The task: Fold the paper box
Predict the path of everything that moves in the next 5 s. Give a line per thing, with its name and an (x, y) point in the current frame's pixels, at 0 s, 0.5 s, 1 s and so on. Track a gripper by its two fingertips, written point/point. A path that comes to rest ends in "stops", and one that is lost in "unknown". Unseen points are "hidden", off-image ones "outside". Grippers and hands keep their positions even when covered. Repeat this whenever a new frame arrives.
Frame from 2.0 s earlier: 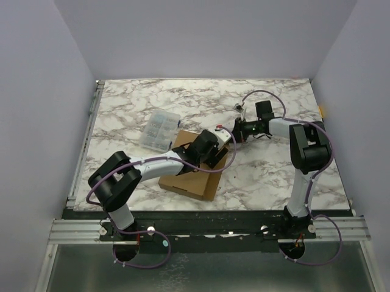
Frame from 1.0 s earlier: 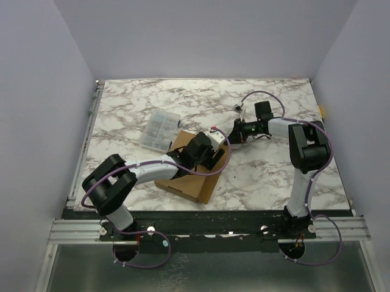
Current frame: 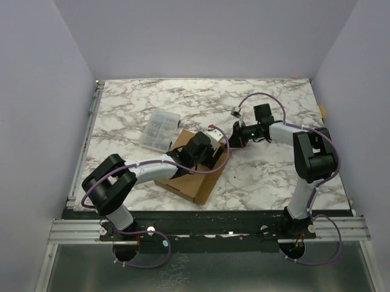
robot's right gripper: (225, 146)/(225, 146) (226, 147)/(226, 147) (227, 149)/(227, 149) stops

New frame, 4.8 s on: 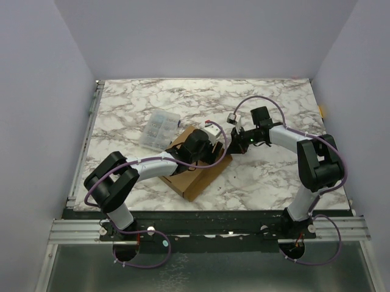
brown cardboard box: (195, 163) (194, 162) (194, 162) (194, 163) (191, 162) (190, 160) (186, 158) (185, 158) (191, 162) (190, 164) (190, 166)
clear plastic compartment case: (160, 130) (160, 130) (160, 130) (160, 130) hidden hidden hidden hidden (175, 130) (181, 129) (184, 129)
robot's left gripper: (206, 147)/(218, 155) (207, 147)/(218, 155) (206, 146)/(218, 154) (204, 144)/(220, 154) (175, 133)/(191, 137) (170, 136)/(185, 138) (173, 134)/(188, 137) (177, 133)/(191, 135) (180, 135)/(194, 138) (183, 139)/(197, 142) (184, 142)/(199, 145)
robot's right gripper: (226, 152)/(226, 152) (223, 149)/(223, 149) (223, 152)/(225, 148) (232, 154)/(233, 148) (229, 177)/(229, 177) (220, 173)/(220, 173) (211, 163)/(211, 163) (214, 167)/(213, 165) (211, 191)/(210, 190) (196, 190)/(195, 189) (202, 192)/(201, 190)

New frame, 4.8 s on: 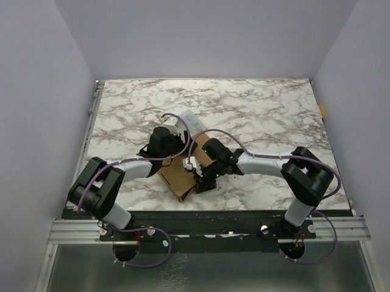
robot's left gripper: (184, 142)/(198, 145) (180, 141)/(195, 143) (172, 152)/(185, 152) (170, 149)/(183, 149) (171, 150)/(184, 149) (172, 151)/(185, 150) (171, 150)/(185, 149) (179, 136)/(193, 137) (192, 133)/(204, 135) stops
robot's right gripper: (197, 191)/(196, 189) (206, 200)/(204, 198) (192, 201)/(191, 198) (182, 202)/(182, 201) (189, 202)/(189, 202) (185, 208)/(184, 207) (186, 205)/(185, 204) (241, 181)/(241, 180) (235, 161)/(235, 161) (242, 158)/(242, 158) (233, 169)/(233, 169)

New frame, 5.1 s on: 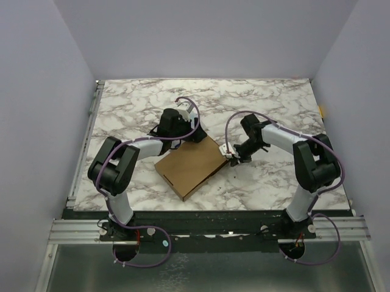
brown cardboard box: (193, 165) (194, 164) (196, 163) (198, 163) (201, 162) (213, 163) (232, 162) (240, 160) (250, 148) (249, 138) (239, 139)
robot's left gripper: (195, 132)/(207, 135) (197, 133)/(209, 137) (193, 115)/(208, 120) (157, 146)/(177, 146) (171, 157)/(186, 157) (187, 166)/(201, 165) (209, 165)/(223, 164) (215, 162)/(229, 160) (228, 154)/(239, 151) (237, 152)/(248, 148) (219, 148)/(229, 145)
robot's right gripper: (232, 165)/(232, 165) (231, 158)/(231, 158) (236, 164)/(234, 155) (238, 157)/(239, 146) (230, 143)/(232, 137) (260, 134)/(266, 130) (249, 146)/(257, 147) (252, 149)/(264, 154) (257, 140)/(268, 143) (248, 118)/(259, 116) (227, 131)/(235, 124)

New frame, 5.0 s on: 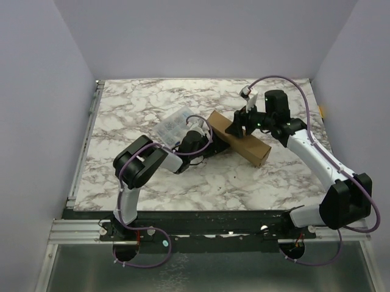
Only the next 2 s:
brown cardboard box: (239, 139) (244, 150) (246, 156) (247, 159) (247, 159)
robot's left gripper: (219, 149)/(229, 145) (199, 157)/(211, 154) (186, 150)/(201, 149) (163, 94)/(183, 96) (164, 101)/(183, 104)
robot's right gripper: (227, 131)/(235, 124) (229, 145)/(235, 136) (234, 161)/(237, 149) (276, 114)/(299, 106) (289, 106)/(315, 102)

